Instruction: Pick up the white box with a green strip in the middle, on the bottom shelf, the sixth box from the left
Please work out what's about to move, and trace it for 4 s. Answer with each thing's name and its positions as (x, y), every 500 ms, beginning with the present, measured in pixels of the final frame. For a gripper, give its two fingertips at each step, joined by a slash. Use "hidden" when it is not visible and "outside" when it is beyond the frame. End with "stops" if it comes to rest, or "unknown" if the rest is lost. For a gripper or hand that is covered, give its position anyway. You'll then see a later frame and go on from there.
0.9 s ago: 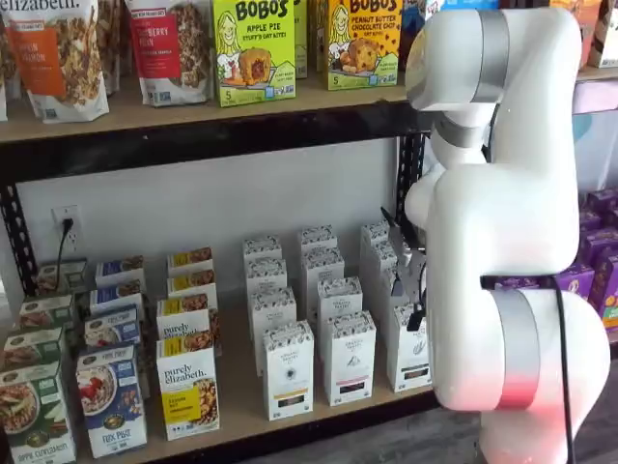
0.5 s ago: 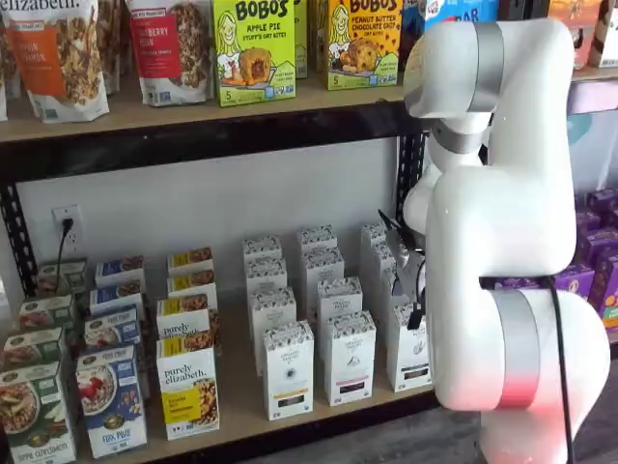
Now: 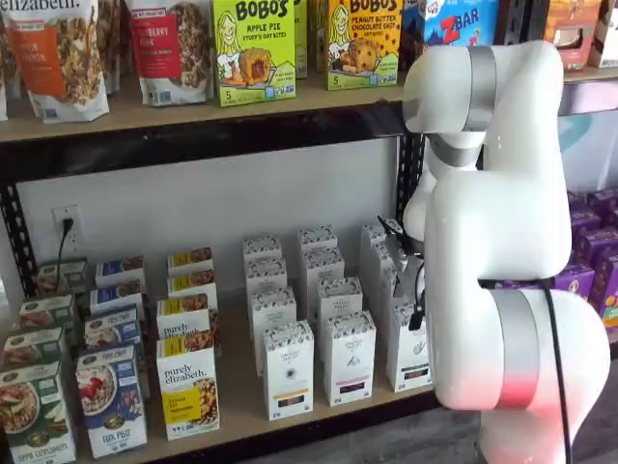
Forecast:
white box with green strip: (410, 347) (410, 347) (410, 347) (410, 347) (410, 347) (410, 347) (411, 351) (411, 356) (412, 362)
gripper: (413, 326)/(398, 298) (413, 324)/(399, 297) (417, 326)/(403, 301) (420, 332)/(405, 307) (420, 334)/(406, 309) (419, 332)/(407, 311) (418, 331)/(409, 315) (419, 337)/(409, 320) (420, 348)/(410, 329)

